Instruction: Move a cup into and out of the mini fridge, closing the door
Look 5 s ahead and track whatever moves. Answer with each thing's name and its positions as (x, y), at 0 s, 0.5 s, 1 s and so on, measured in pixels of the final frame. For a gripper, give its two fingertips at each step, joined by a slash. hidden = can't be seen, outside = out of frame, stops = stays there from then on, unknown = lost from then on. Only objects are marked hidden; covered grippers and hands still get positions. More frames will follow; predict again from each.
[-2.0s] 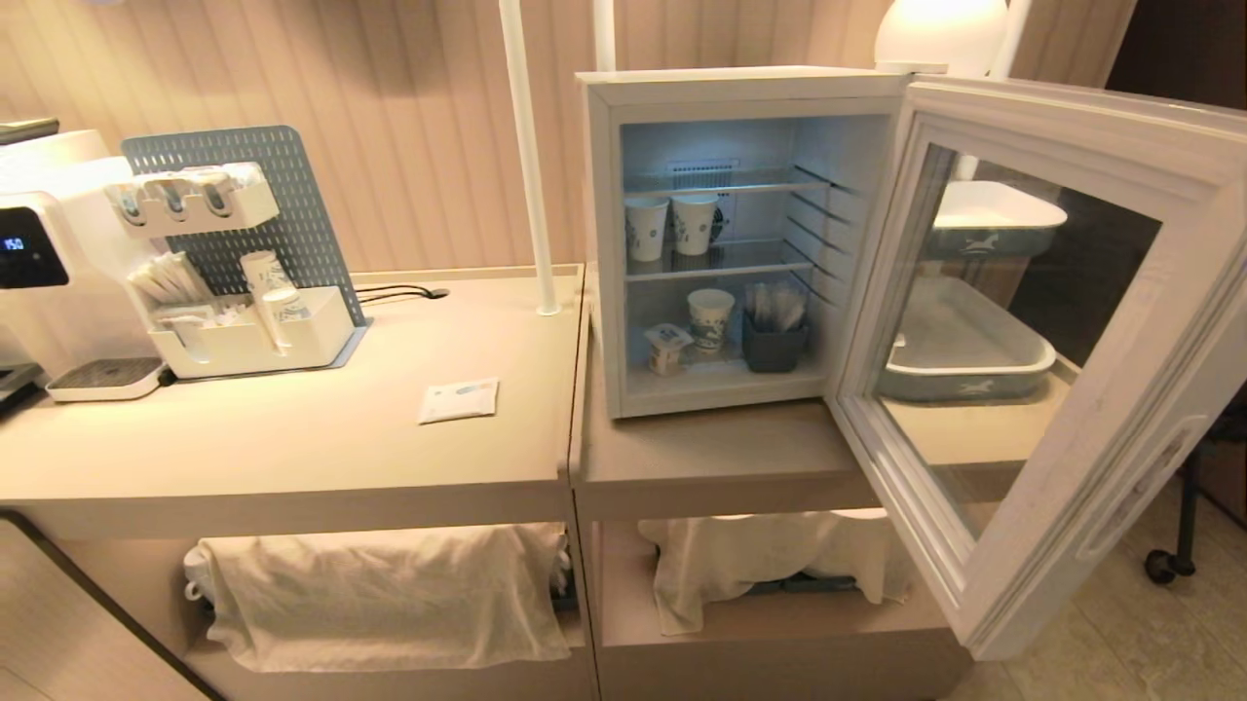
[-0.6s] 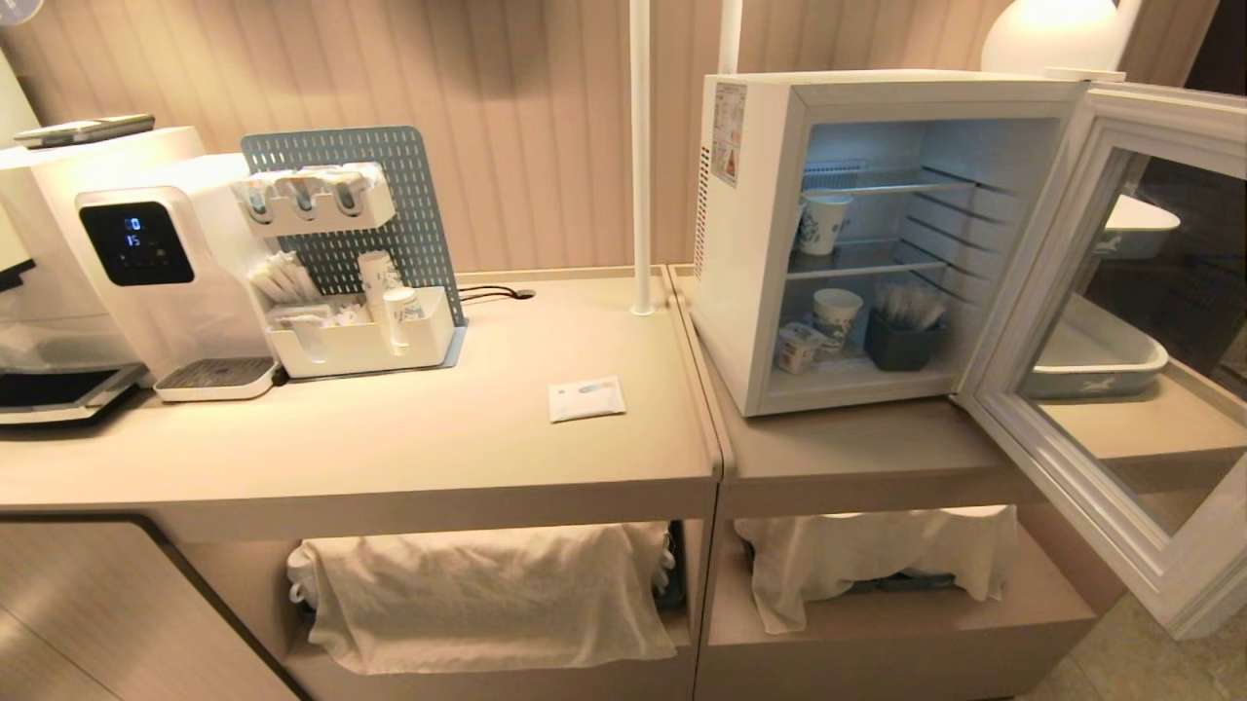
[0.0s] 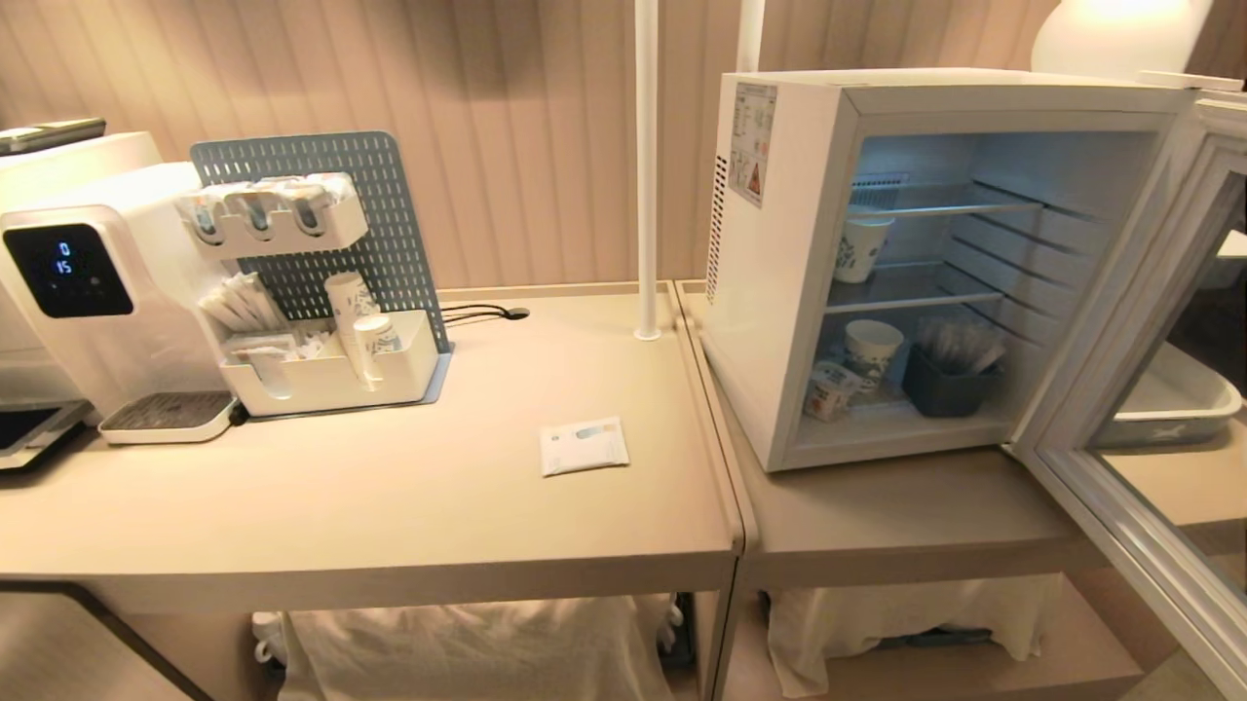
small white yogurt cup: (832, 391) (838, 400) (842, 405) (842, 405) (842, 405) (842, 405) (842, 405) (842, 405) hidden hidden (859, 401)
robot's right gripper: outside (1044, 439)/(1045, 438) outside (996, 530)/(999, 529) (894, 482)/(897, 482) (854, 456)/(890, 456) (834, 443)/(900, 443) (826, 429)/(901, 431) (809, 412)/(884, 413) (816, 407)/(872, 408) (841, 416)/(873, 417)

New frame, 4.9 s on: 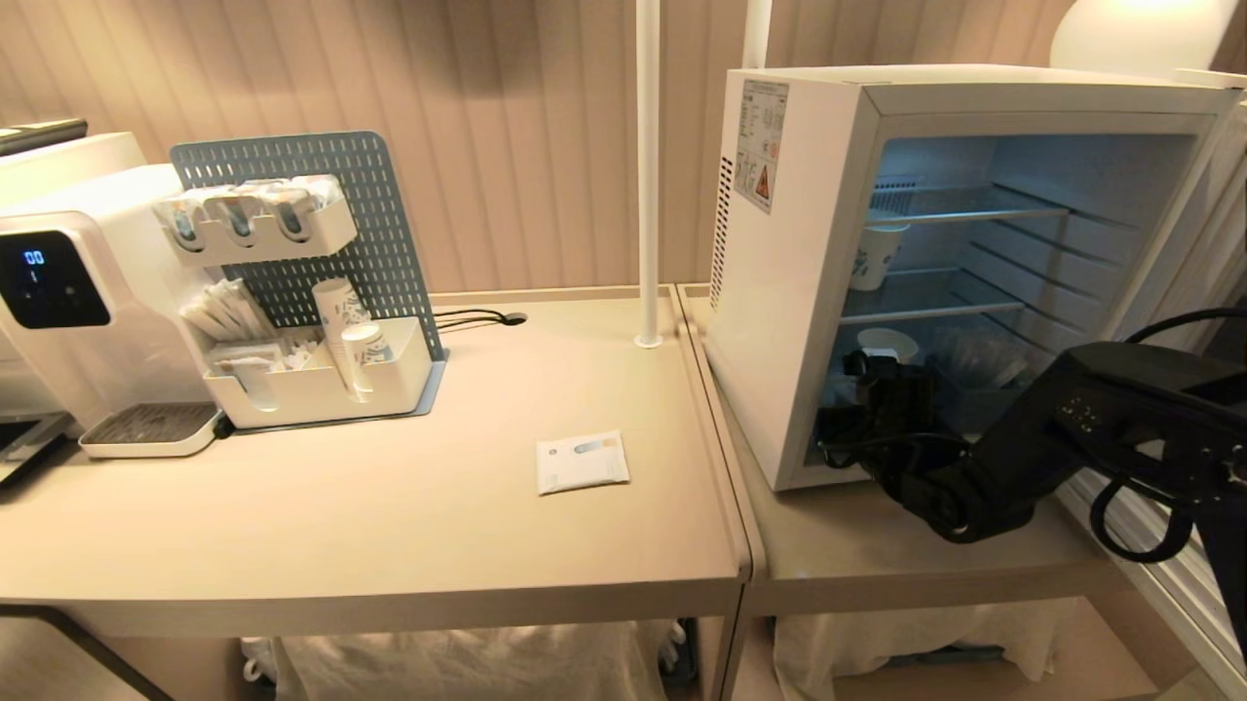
small white yogurt cup: (850, 399) (917, 414) (1049, 427) hidden hidden hidden hidden hidden hidden (1013, 41) (1014, 40)
mini fridge glass door: (1241, 395) (1241, 395) (1241, 395) (1241, 395) (1241, 395) (1241, 395) (1244, 421) (1245, 436) stops
robot's right gripper: (838, 415)/(869, 416) (880, 416)/(916, 418) (953, 448)/(1000, 449) outside outside outside (1053, 9)/(1116, 7) (1027, 19)/(1086, 17) (975, 71)/(1027, 71) (940, 84)/(1022, 85) (958, 64)/(1075, 66)

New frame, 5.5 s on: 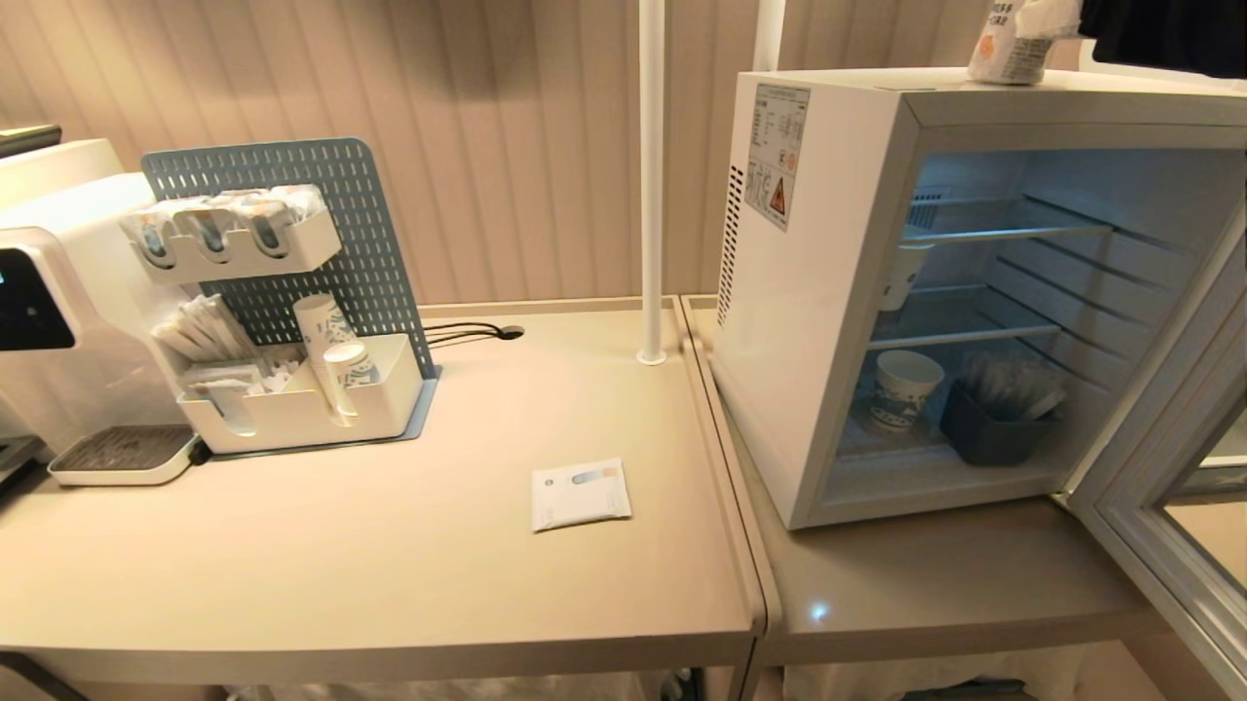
small white yogurt cup: (1015, 39) (1015, 39) (1012, 40) (1011, 41) (1011, 41) (1000, 40) (986, 39) (925, 40) (915, 39) (843, 39) (743, 40)
mini fridge glass door: (1245, 436) (1245, 436) (1245, 436) (1245, 436) (1245, 436) (1244, 426) (1243, 413) (1217, 366) (1211, 355) (1164, 357) (1099, 359)
robot's right gripper: (1019, 39)/(1164, 45) outside outside outside outside outside outside stops

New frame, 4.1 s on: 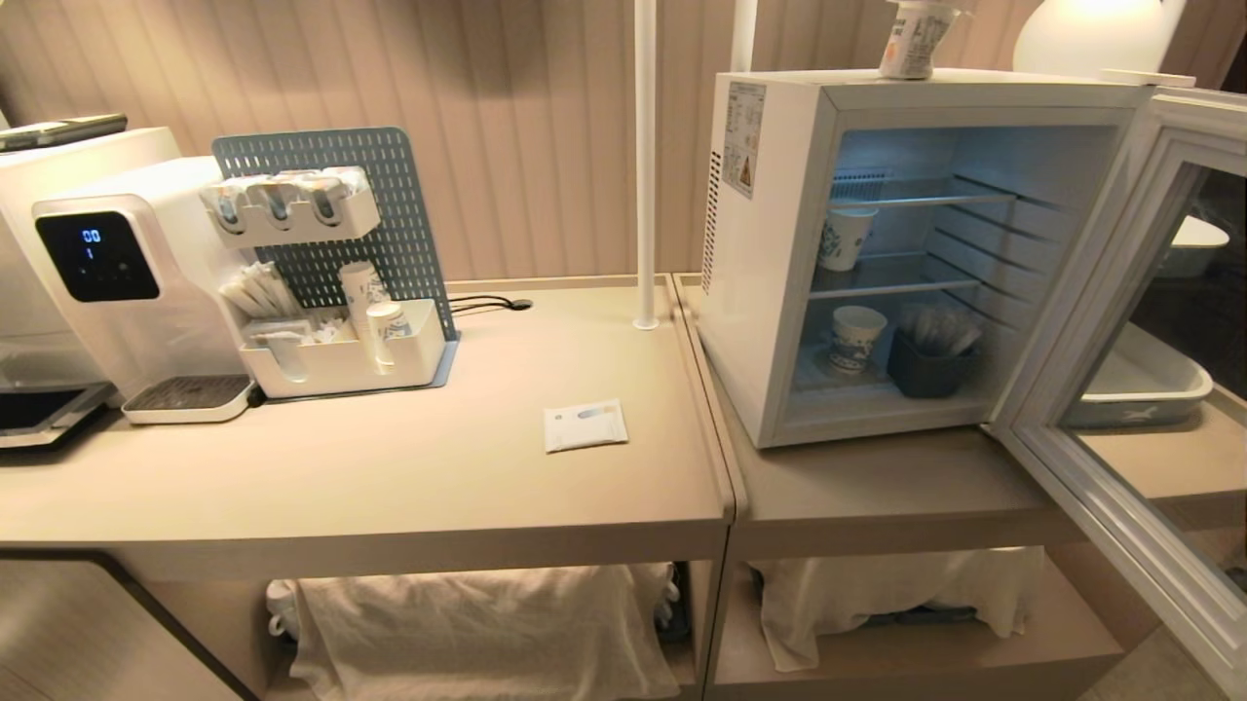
small white yogurt cup: (916, 39) (816, 40) (717, 40) (618, 41) (531, 43) (512, 43) stops
mini fridge glass door: (1212, 354) (1147, 357) (1082, 360) (1007, 363) (922, 365) (897, 360) (893, 360) (895, 359) (855, 360) (743, 363) (660, 352)
robot's right gripper: outside outside outside outside outside outside (1058, 483)/(1060, 483) (916, 443)/(916, 444) (843, 446)/(844, 447) (771, 444)/(772, 445) (708, 419)/(710, 419)

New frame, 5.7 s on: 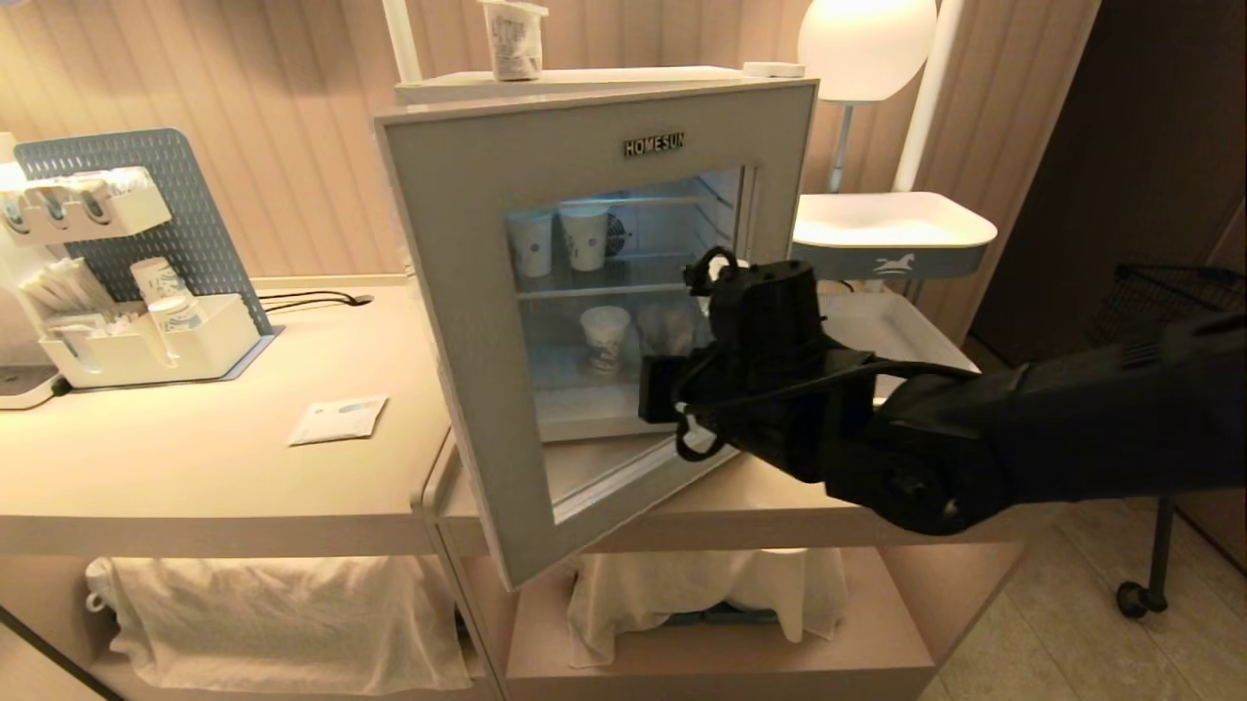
mini fridge glass door: (600, 310) (602, 288) stops
robot's right gripper: (666, 370)/(668, 370) (653, 318)/(656, 317) (657, 309)/(660, 308) (664, 292)/(666, 292) (661, 290)/(663, 289) (691, 299)/(694, 299) (954, 218)/(958, 218) outside outside outside outside

